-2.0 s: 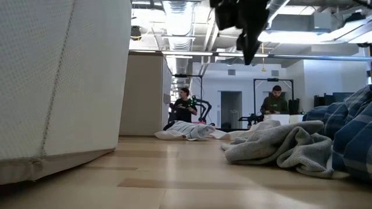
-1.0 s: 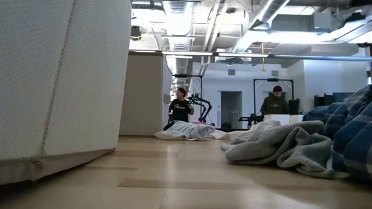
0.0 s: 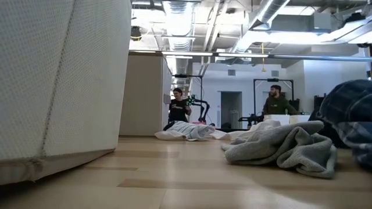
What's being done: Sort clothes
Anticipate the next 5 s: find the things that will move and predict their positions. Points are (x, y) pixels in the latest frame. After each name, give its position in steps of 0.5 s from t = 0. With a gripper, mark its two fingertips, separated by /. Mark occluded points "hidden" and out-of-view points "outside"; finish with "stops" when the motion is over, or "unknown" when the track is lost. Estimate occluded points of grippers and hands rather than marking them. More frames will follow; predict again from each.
blue plaid garment: (353, 121) (346, 119) (308, 69) (267, 45) (226, 21) (195, 6) (186, 3) (186, 3) (184, 3) (183, 2) (178, 5)
gray sock: (285, 149) (285, 149) (191, 143) stops
robot's right gripper: outside outside outside/(368, 58) outside outside outside outside outside outside outside outside

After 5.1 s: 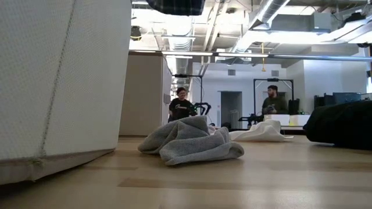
blue plaid garment: (177, 6) (176, 8) (180, 15) (167, 22) (154, 30) (144, 37) (133, 35) hidden hidden hidden hidden
robot's left gripper: outside outside outside outside outside outside (124, 27)/(124, 29) (125, 68)/(126, 68) (121, 77)/(122, 76) (121, 52)/(122, 51) (111, 20)/(112, 16)

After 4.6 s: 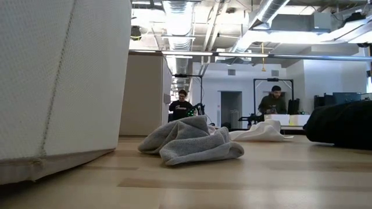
robot's left gripper: (119, 47)/(121, 45) (109, 15)/(109, 9) (122, 46)/(123, 43) (124, 69)/(125, 68) (129, 64)/(130, 63) (120, 79)/(120, 79) (120, 68)/(122, 65) (115, 38)/(117, 31) outside outside outside

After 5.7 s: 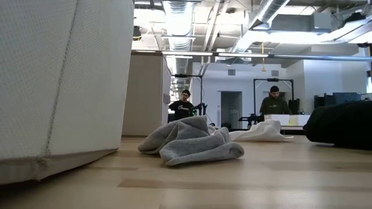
robot's right gripper: outside outside (362, 5)/(343, 33) outside outside outside (360, 41)/(360, 41) outside outside outside outside

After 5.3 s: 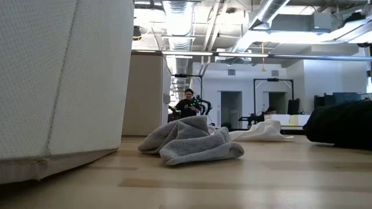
gray sock: (191, 143) (191, 143) (191, 143) (191, 143) (191, 143) (191, 143) (189, 144) (185, 149) (190, 147) (184, 93) (177, 26)
robot's right gripper: outside outside outside outside outside/(202, 11) (208, 33)/(204, 48) (206, 72)/(203, 81) (200, 149)/(196, 146) (201, 150)/(201, 150) (204, 62)/(204, 62) outside

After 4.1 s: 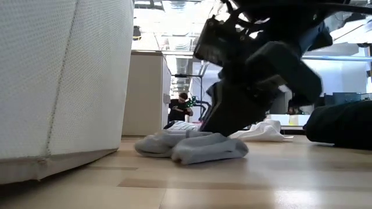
gray sock: (191, 146) (183, 80) (175, 13) (166, 6) (160, 5) (152, 13) (150, 25) (149, 37) (149, 46) hidden hidden
robot's right gripper: (203, 144)/(203, 143) (207, 39)/(207, 40) outside outside outside outside (153, 20)/(153, 20) (154, 24)/(155, 26) (154, 25)/(157, 33) (178, 28)/(180, 35) (232, 63)/(232, 69)

